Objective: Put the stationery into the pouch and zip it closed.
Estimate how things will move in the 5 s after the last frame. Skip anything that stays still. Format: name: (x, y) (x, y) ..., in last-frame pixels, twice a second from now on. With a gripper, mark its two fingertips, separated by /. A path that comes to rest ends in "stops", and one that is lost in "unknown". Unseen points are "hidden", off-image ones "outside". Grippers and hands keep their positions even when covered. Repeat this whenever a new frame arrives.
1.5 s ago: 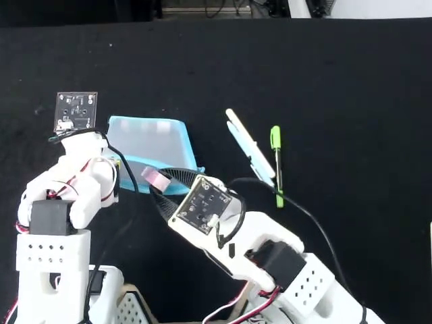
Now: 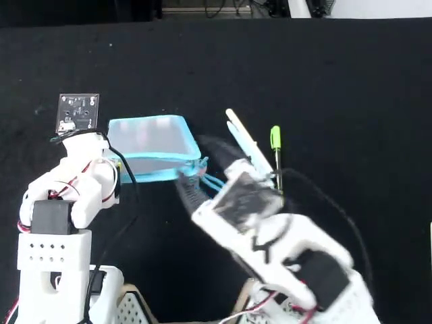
green pen: (277, 167) (277, 167) (277, 167) (277, 167) (278, 168) (278, 172) (304, 167) hidden hidden (308, 166) (290, 176)
right gripper: (178, 171)/(198, 138) (214, 159)/(237, 138) (251, 146)/(276, 138) (269, 140)/(291, 139) (273, 140)/(288, 140) (269, 144)/(279, 142) (283, 149)/(293, 143) (288, 157)/(297, 151) (288, 159)/(297, 153) (288, 148)/(298, 142) (264, 154)/(274, 146)

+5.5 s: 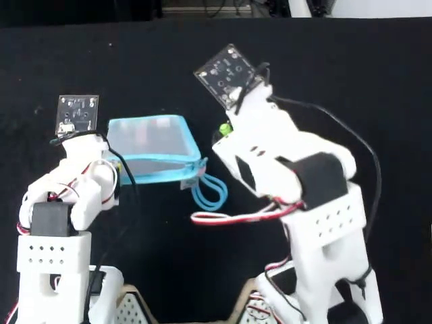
green pen: (238, 148) (226, 150) (215, 152) (206, 151) (196, 148) (184, 158) (192, 167) (192, 172) (178, 168) (158, 175) (144, 177)
right gripper: (217, 135)/(229, 126) (208, 139)/(220, 129) (199, 143)/(211, 132) (194, 147)/(206, 135) (190, 157)/(203, 144) (179, 167)/(191, 153) (191, 175)/(204, 161) (194, 177)/(207, 163) (176, 171)/(188, 157) (158, 186)/(168, 172) (147, 190)/(156, 177)

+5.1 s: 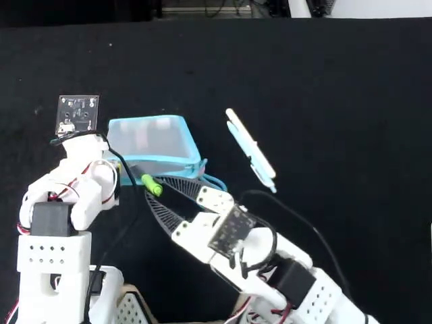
green pen: (142, 177) (144, 164) (146, 152) (147, 147) stops
light blue pen: (251, 157) (251, 157) (251, 157) (251, 157) (251, 157) (251, 157) (251, 157) (251, 157) (251, 157) (253, 155) (262, 149)
white pen: (250, 143) (250, 143) (250, 143) (250, 143) (250, 143) (250, 143) (250, 143) (250, 143) (250, 143) (254, 142) (267, 136)
right gripper: (145, 190)/(155, 178) (177, 173)/(191, 160) (209, 157)/(227, 143) (240, 131)/(266, 116) (235, 121)/(256, 109) (240, 126)/(260, 117) (236, 123)/(257, 116) (243, 129)/(264, 123) (254, 140)/(276, 134) (250, 140)/(270, 132) (262, 137)/(280, 134)

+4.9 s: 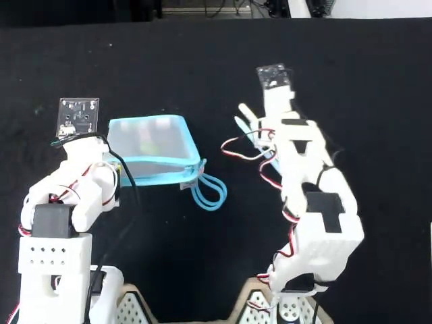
light blue pen: (262, 149) (262, 149) hidden (254, 157) (256, 157) hidden hidden hidden hidden hidden hidden
right gripper: (263, 138)/(281, 134) (259, 135)/(277, 131) (248, 146)/(265, 136) (245, 146)/(260, 137) (246, 147)/(260, 137) (247, 147)/(271, 132) (249, 146)/(285, 125) (250, 145)/(297, 120) (244, 152)/(278, 124) (244, 153)/(271, 130) (246, 150)/(267, 135)

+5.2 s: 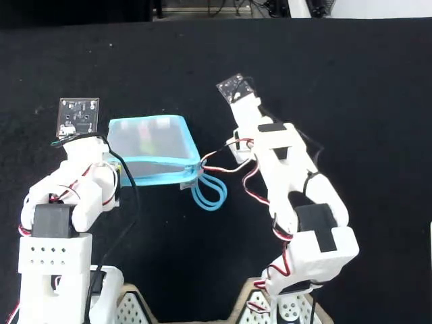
right gripper: (247, 149)/(265, 136) (249, 151)/(264, 141) (252, 150)/(263, 143) (254, 155)/(267, 148) (252, 155)/(265, 148) (243, 150)/(259, 143) (241, 148)/(260, 138) (245, 151)/(262, 143) (252, 157)/(265, 151) (252, 159)/(261, 155) (251, 160)/(261, 155)

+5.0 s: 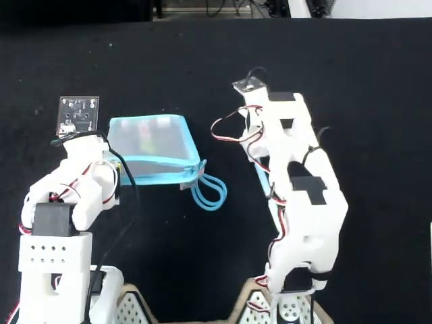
light blue pen: (261, 173) (246, 168) (232, 162) (218, 157) (187, 168) (159, 176) (145, 171) (146, 170) (148, 157) (146, 156) (144, 154)
right gripper: (251, 160)/(261, 155) (235, 155)/(245, 149) (220, 149)/(230, 142) (204, 144)/(215, 135) (182, 161)/(192, 151) (162, 176)/(171, 164) (150, 179)/(157, 167) (149, 184)/(159, 170) (158, 186)/(177, 159) (181, 173)/(198, 153) (204, 161)/(220, 147)

